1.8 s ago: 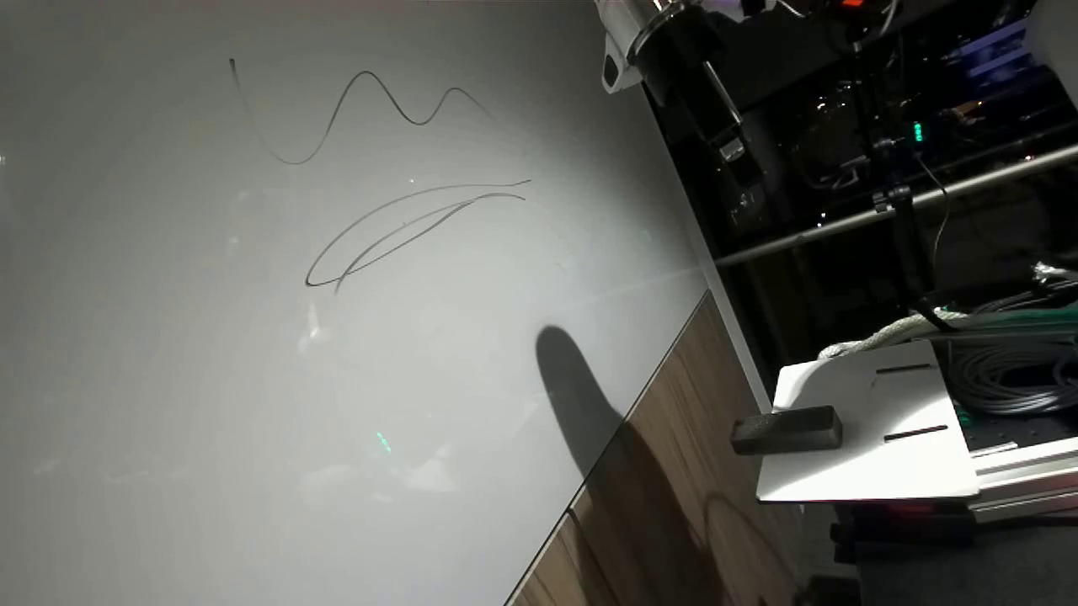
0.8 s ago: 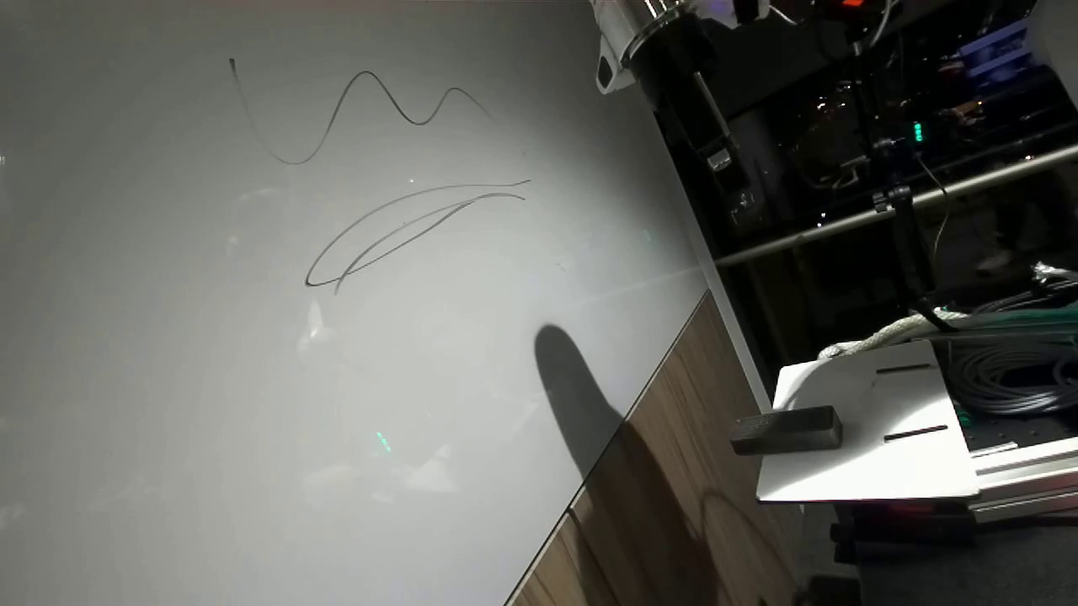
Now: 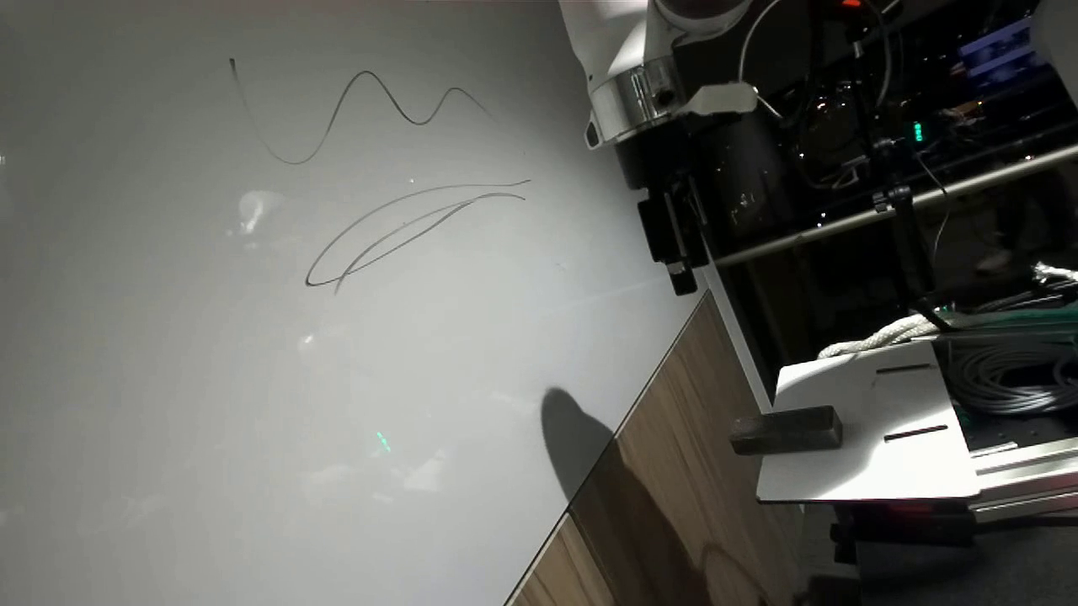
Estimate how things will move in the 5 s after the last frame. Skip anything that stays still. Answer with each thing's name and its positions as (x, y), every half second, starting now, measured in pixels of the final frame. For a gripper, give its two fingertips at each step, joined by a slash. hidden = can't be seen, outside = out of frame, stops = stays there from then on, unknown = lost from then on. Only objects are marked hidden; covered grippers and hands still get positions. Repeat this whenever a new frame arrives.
gripper: (700, 267)/(689, 293) (769, 304)/(761, 339) (775, 324)/(764, 360) (792, 358)/(785, 397) (801, 382)/(796, 424) (796, 388)/(793, 430) (794, 397)/(792, 441) (790, 405)/(792, 450) (789, 405)/(790, 450) (794, 418)/(794, 449) (795, 406)/(796, 454)

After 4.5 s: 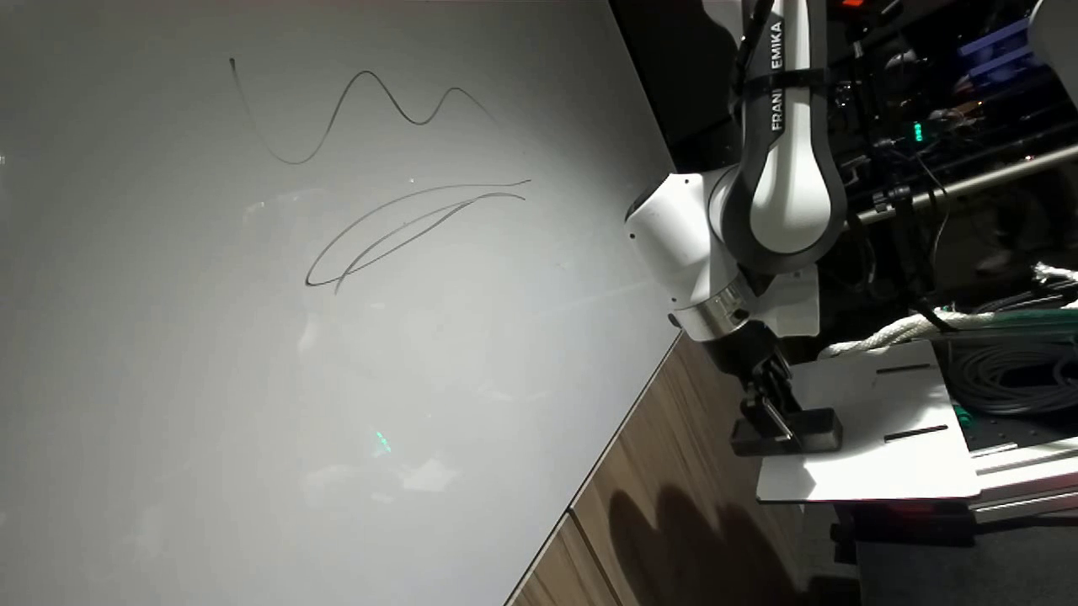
gripper: (794, 418)/(794, 448) (794, 407)/(796, 454) (806, 397)/(808, 443) (810, 410)/(812, 437) (810, 411)/(812, 437) (810, 401)/(813, 445) (809, 398)/(813, 446) (807, 396)/(813, 444) (806, 402)/(811, 444) (810, 414)/(814, 441) (794, 408)/(798, 435)

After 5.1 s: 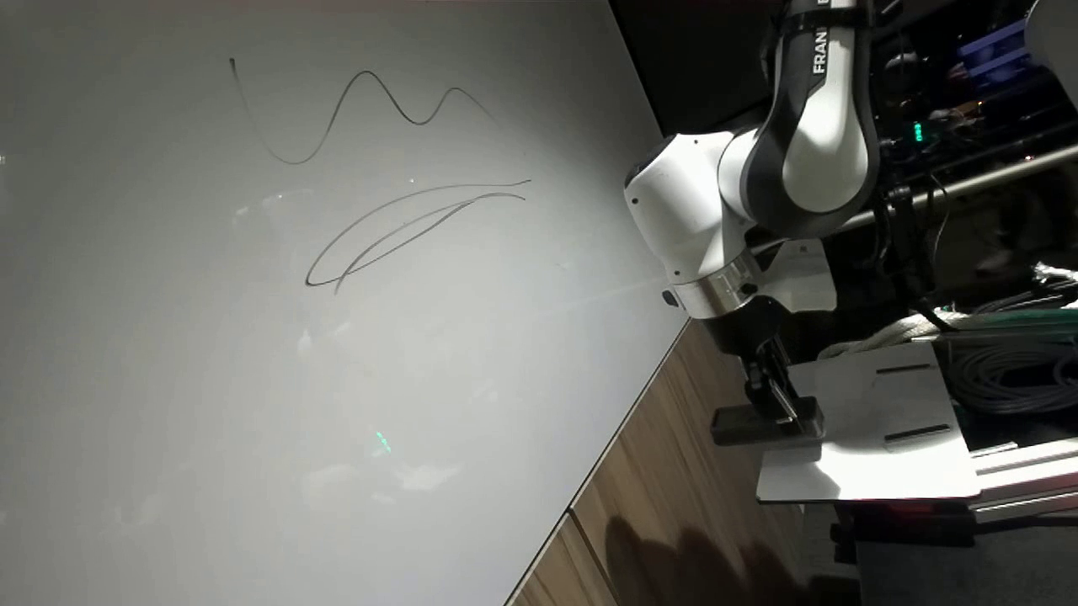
black whiteboard eraser: (768, 423) (660, 355) (532, 271) (388, 184) (318, 141) (297, 115) (277, 91) (259, 73) (271, 126) (286, 177) (363, 127)
gripper: (789, 404)/(793, 431) (715, 354)/(718, 381) (566, 258)/(558, 279) (427, 178)/(409, 195) (347, 127)/(321, 140) (347, 93)/(322, 106) (315, 64)/(288, 78) (309, 89)/(281, 104) (311, 141)/(285, 160) (336, 185)/(312, 207) (401, 139)/(383, 158)

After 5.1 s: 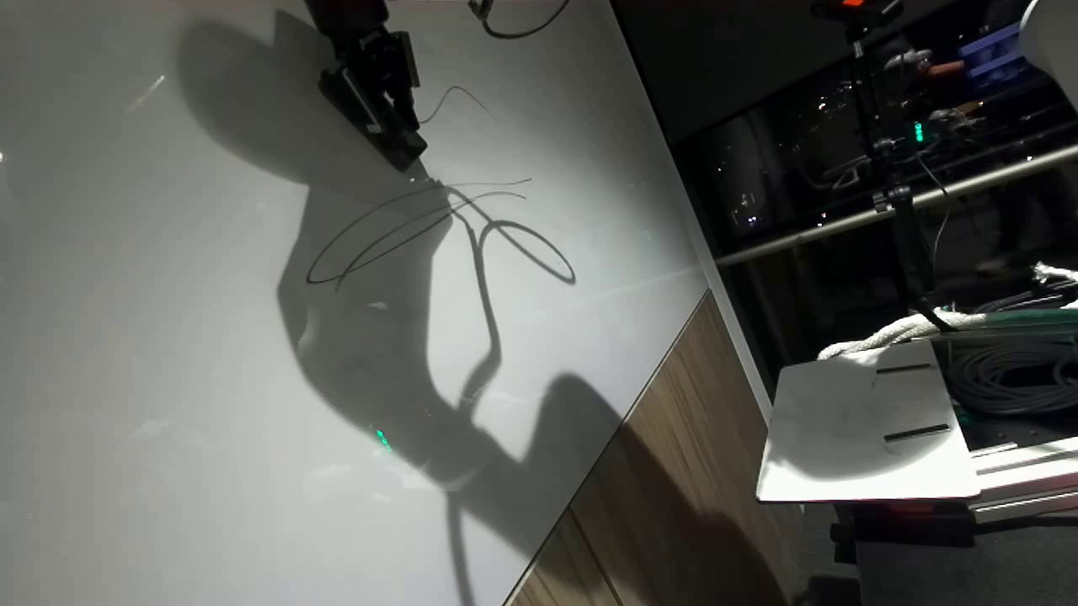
black whiteboard eraser: (374, 120) (417, 86) (427, 90) (436, 94) (467, 106) (505, 147) (505, 159) (491, 126) (475, 79) (460, 83) (446, 118)
gripper: (409, 130)/(391, 148) (447, 97)/(430, 113) (457, 98)/(440, 115) (468, 103)/(450, 120) (495, 115)/(477, 129) (534, 159)/(519, 172) (531, 175)/(517, 188) (505, 107)/(492, 120) (493, 61)/(479, 74) (488, 95)/(475, 109) (477, 118)/(464, 133)

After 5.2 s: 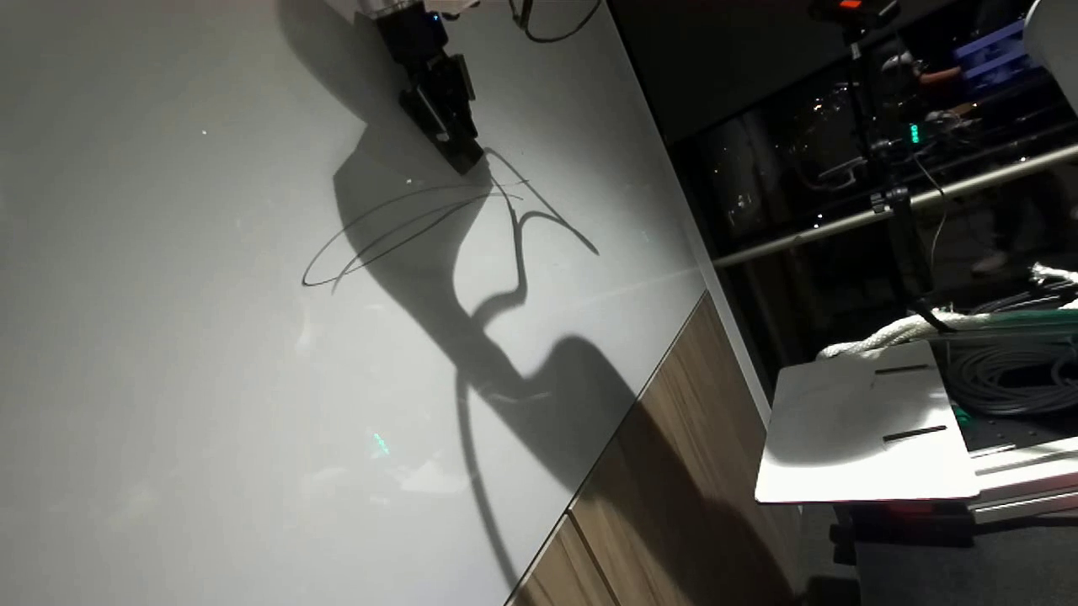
black whiteboard eraser: (441, 131) (393, 213) (350, 259) (306, 297) (307, 299) (361, 238) (448, 182) (519, 191) (502, 181) (478, 169) (433, 187)
gripper: (471, 137)/(458, 153) (426, 234)/(412, 255) (395, 259)/(379, 281) (353, 307)/(333, 335) (358, 305)/(340, 334) (401, 234)/(387, 258) (486, 176)/(474, 195) (547, 191)/(537, 209) (543, 181)/(532, 198) (506, 163)/(494, 180) (481, 183)/(468, 202)

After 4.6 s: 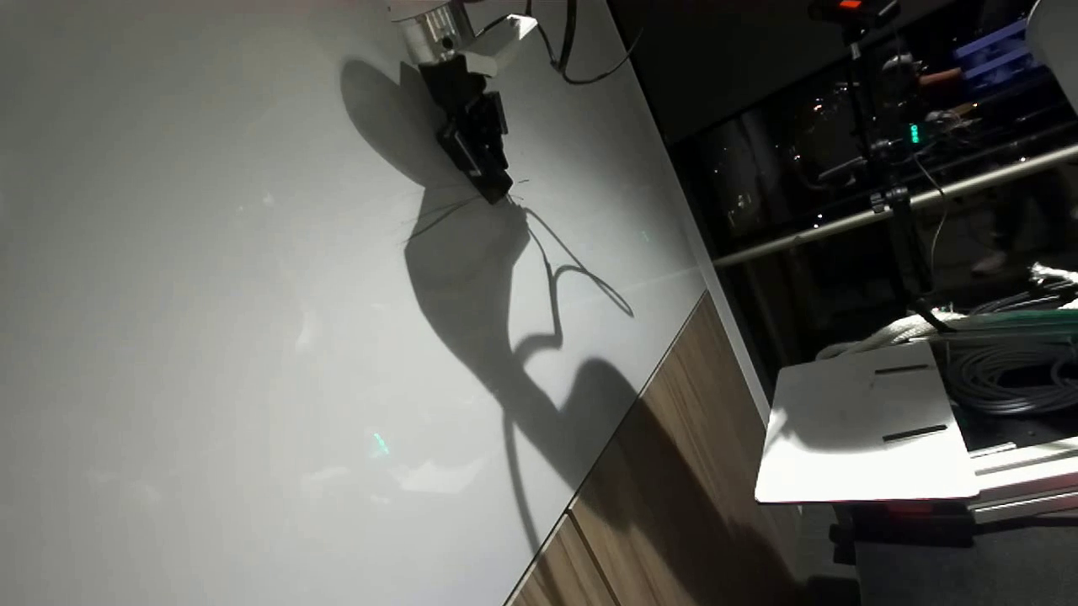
black whiteboard eraser: (473, 167) (423, 192) (383, 212) (411, 197) (448, 189) (513, 195) (557, 198) (543, 191) (529, 184) (526, 166) (524, 146)
gripper: (501, 168)/(489, 186) (473, 186)/(460, 205) (413, 222)/(397, 245) (408, 228)/(393, 252) (489, 178)/(478, 199) (572, 196)/(561, 214) (572, 190)/(560, 206) (541, 161)/(525, 174) (550, 189)/(534, 202) (550, 192)/(534, 205) (544, 169)/(528, 182)

